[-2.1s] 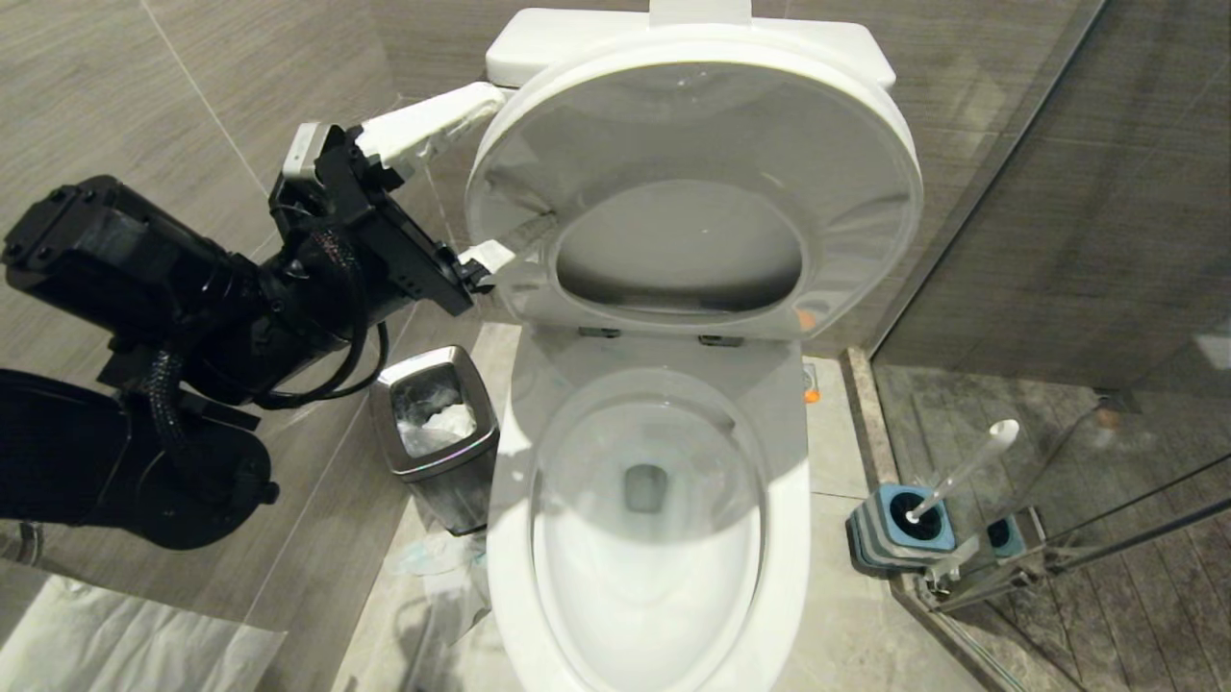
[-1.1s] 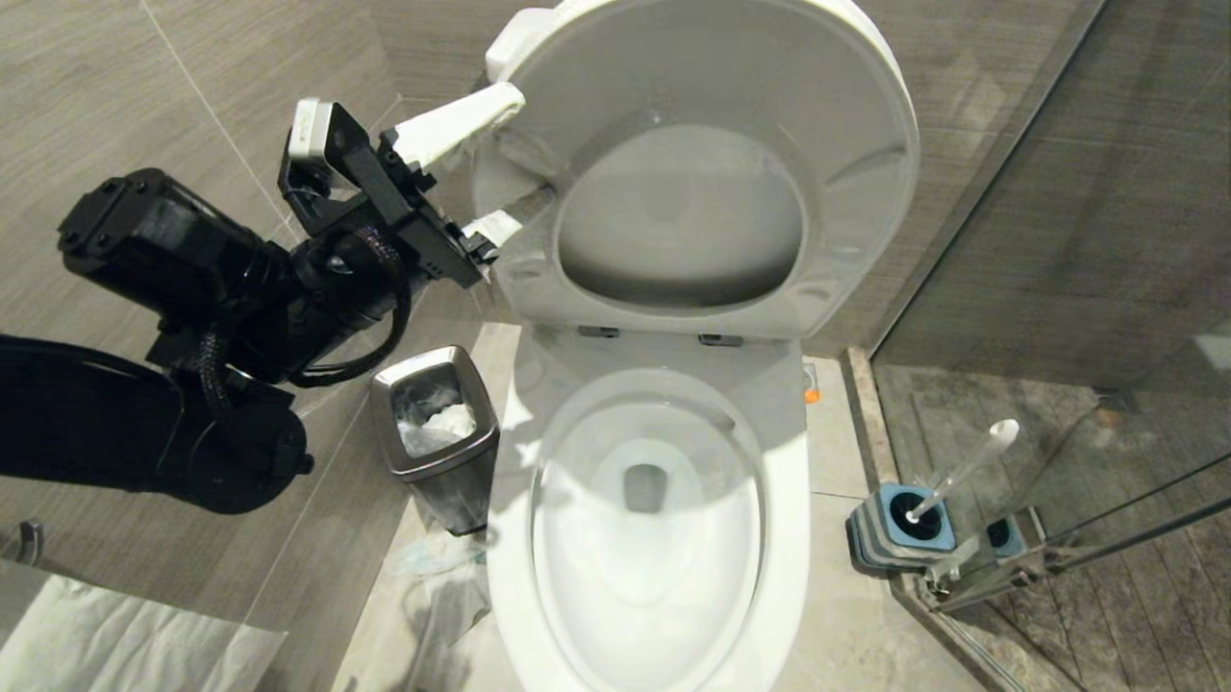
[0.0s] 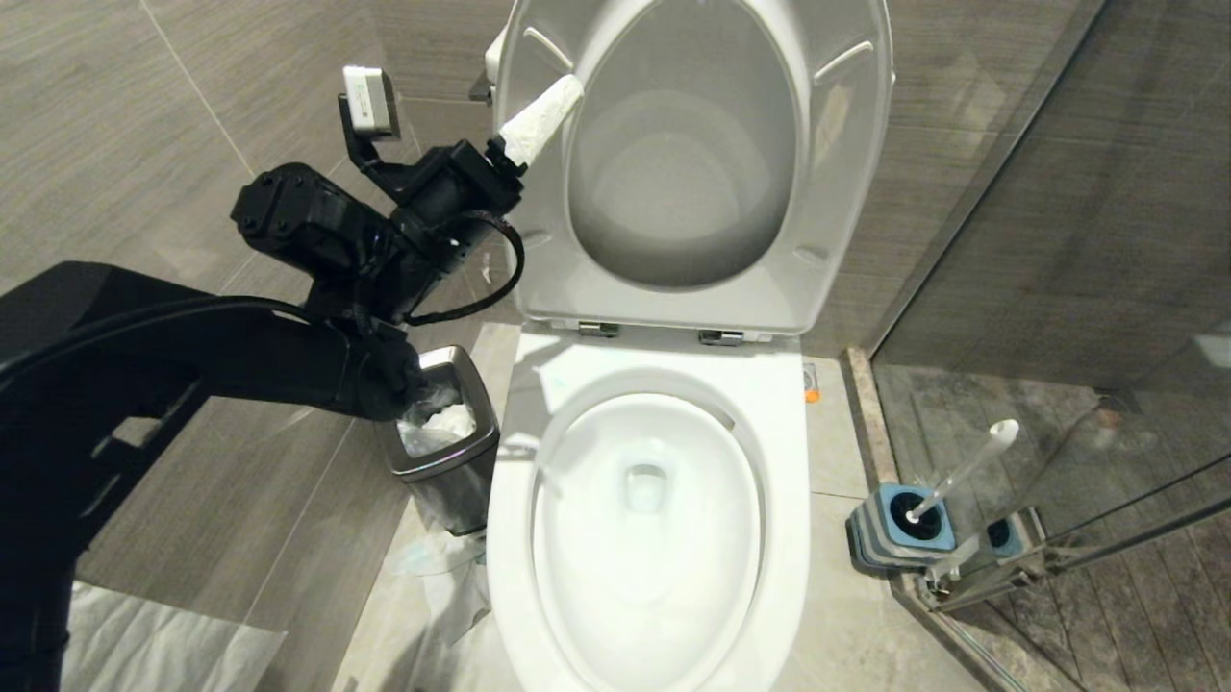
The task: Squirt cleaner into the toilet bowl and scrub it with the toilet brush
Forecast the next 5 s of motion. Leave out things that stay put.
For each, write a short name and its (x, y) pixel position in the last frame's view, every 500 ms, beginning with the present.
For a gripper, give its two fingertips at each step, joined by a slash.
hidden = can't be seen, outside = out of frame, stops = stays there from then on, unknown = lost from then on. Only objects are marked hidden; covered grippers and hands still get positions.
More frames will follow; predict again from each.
robot's left gripper: (550, 112)/(574, 82) (551, 129)/(579, 112) (554, 133)/(588, 127) (551, 150)/(588, 150) (547, 161)/(582, 161) (547, 166)/(584, 166) (546, 176)/(584, 179) (543, 175)/(581, 176) (529, 163)/(559, 148) (490, 186)/(493, 133) (342, 130)/(297, 25)

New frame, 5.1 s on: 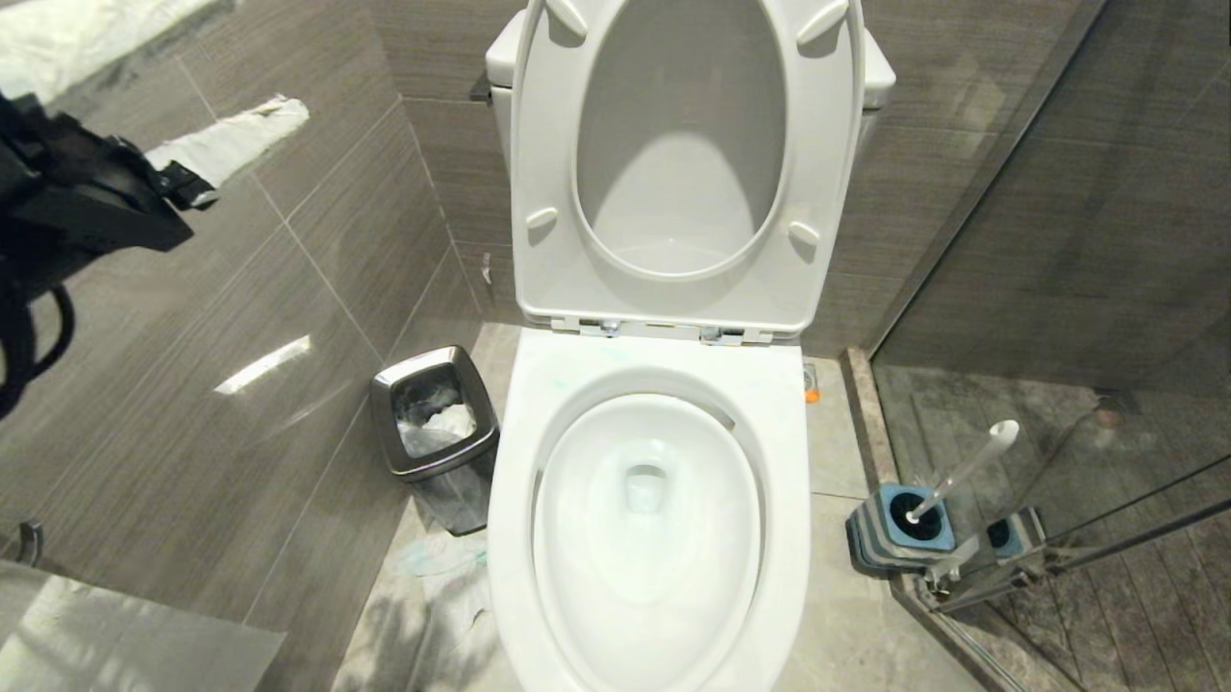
robot's left gripper: (301, 111)/outside (77, 15)/outside outside outside outside outside outside outside outside outside outside

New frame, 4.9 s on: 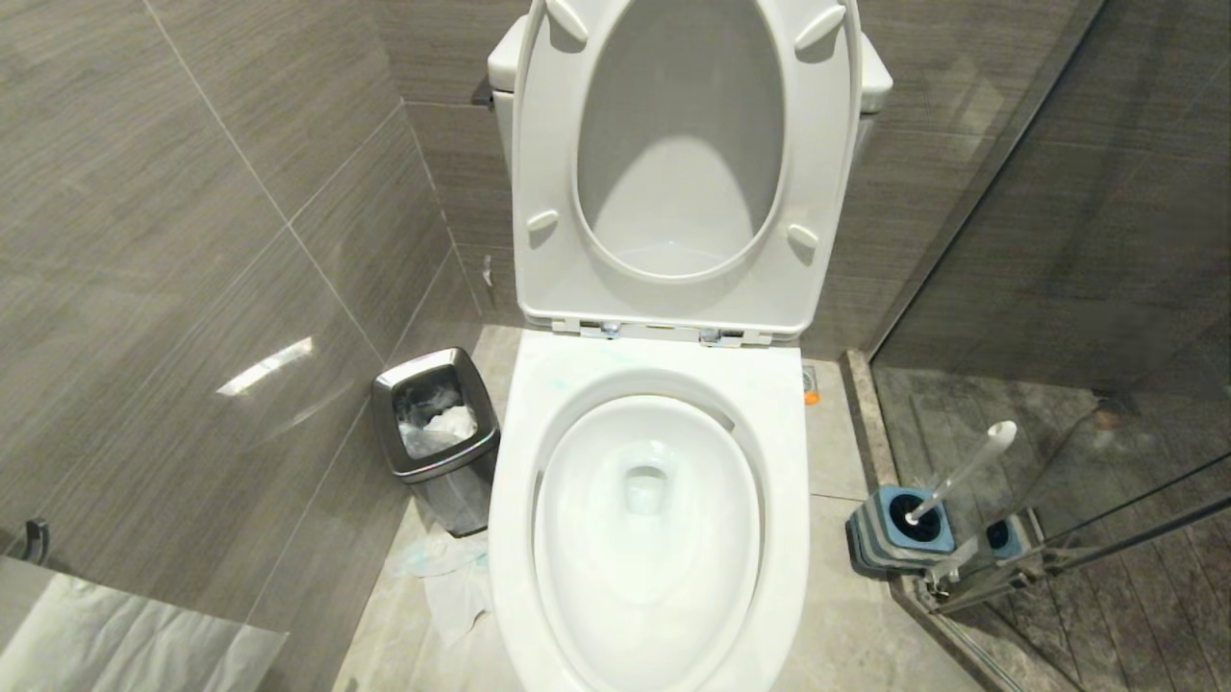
robot's right gripper: outside outside outside outside outside outside outside outside outside (1119, 504)/(1121, 504) (1081, 516)/(1083, 517)

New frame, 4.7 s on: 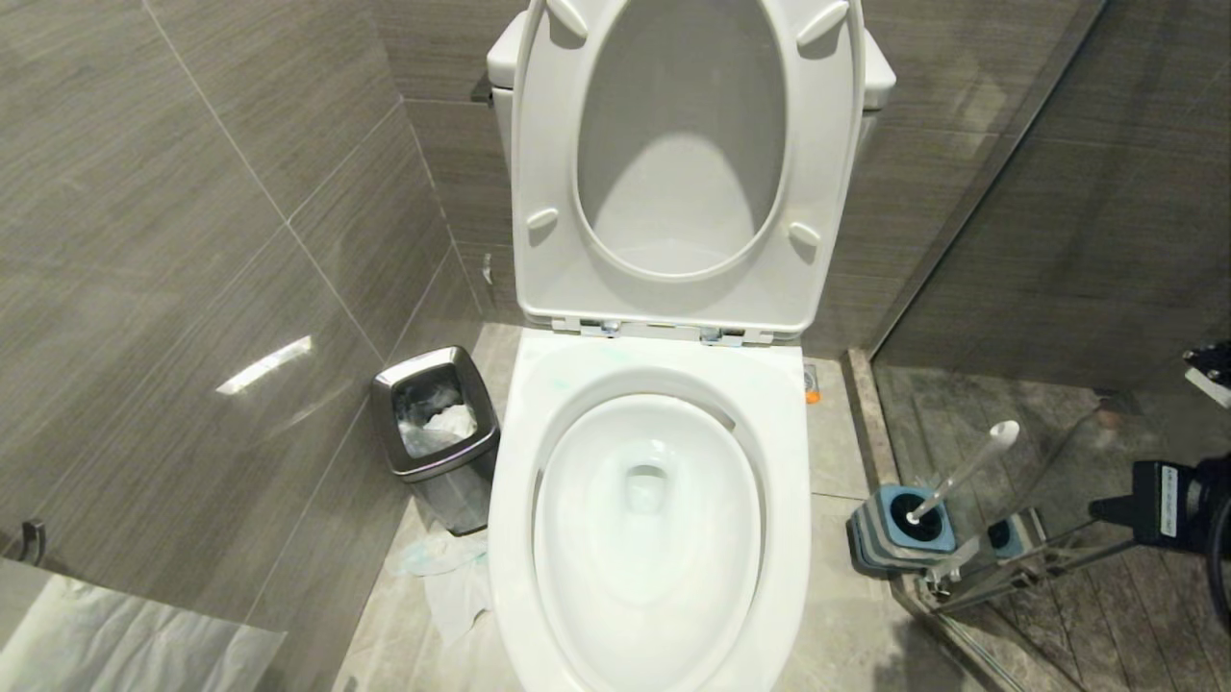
white toilet seat and lid: (683, 150) (687, 137) (692, 125) (705, 91) (719, 58) (733, 32) (746, 17) (758, 4) stops
white cleaner bottle with orange cap: (800, 386) (803, 377) (806, 368) (819, 348) (831, 333) hidden hidden hidden hidden hidden hidden
robot's right gripper: (1096, 510)/(1098, 511) (1081, 517)/(1082, 517) (1079, 542)/(1081, 542) (1069, 550)/(1071, 550) (1069, 566)/(1071, 566) (1074, 588)/(1076, 588) (1081, 598)/(1083, 599) (1061, 588)/(1063, 588) (995, 548)/(997, 548) (946, 490)/(961, 490) (890, 460)/(941, 456)

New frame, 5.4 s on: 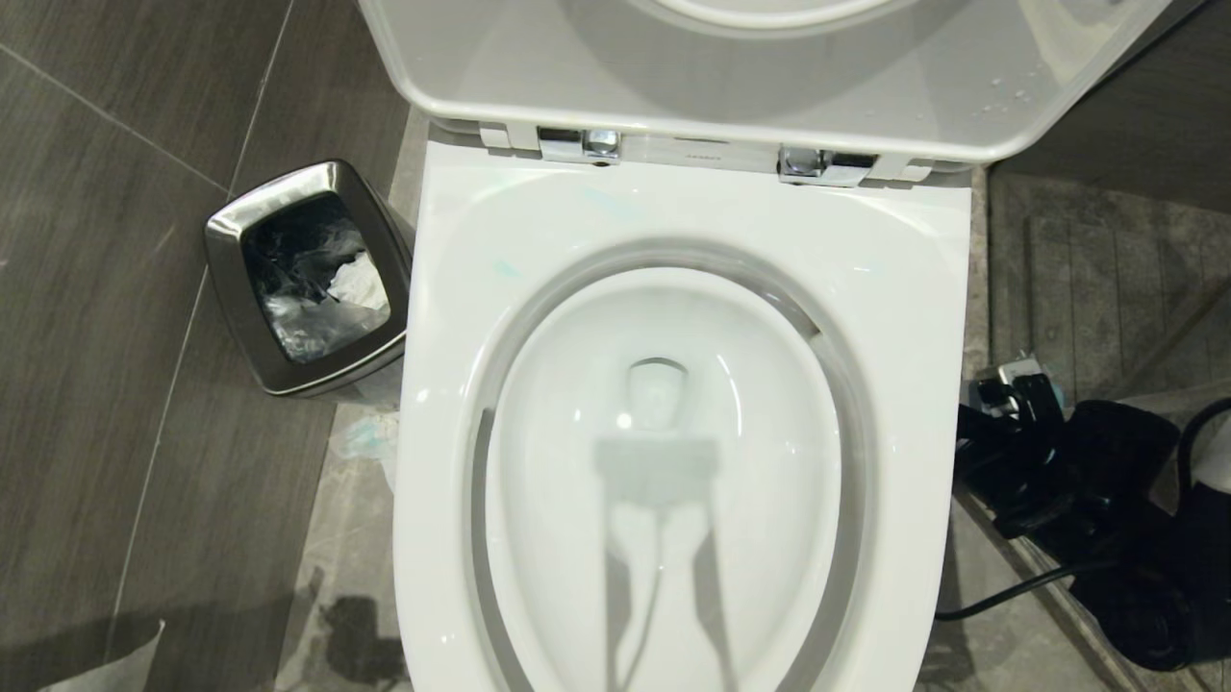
robot's right gripper: (868, 418)/(930, 407) (827, 379)/(891, 360) (810, 361)/(875, 340) (803, 331)/(870, 306) (799, 315)/(867, 291) (801, 313)/(869, 289) (804, 303)/(874, 278) (811, 297)/(882, 273) (834, 276)/(910, 256) (837, 263)/(913, 245) (826, 253)/(903, 235)

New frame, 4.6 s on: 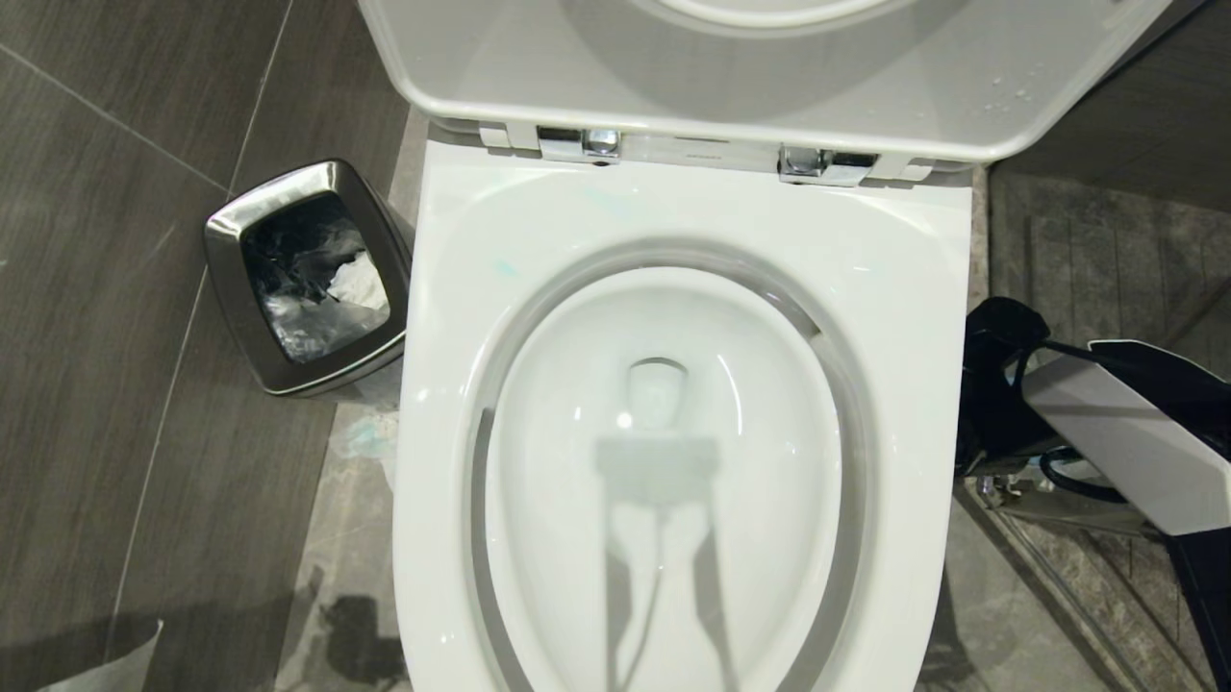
robot's right gripper: (835, 261)/(912, 242) (824, 258)/(899, 239) (815, 277)/(888, 259) (814, 263)/(888, 245) (811, 260)/(884, 243) (809, 263)/(881, 246) (812, 261)/(871, 246) (825, 255)/(861, 245) (834, 246)/(871, 237) (848, 236)/(887, 228) (886, 242)/(928, 236)

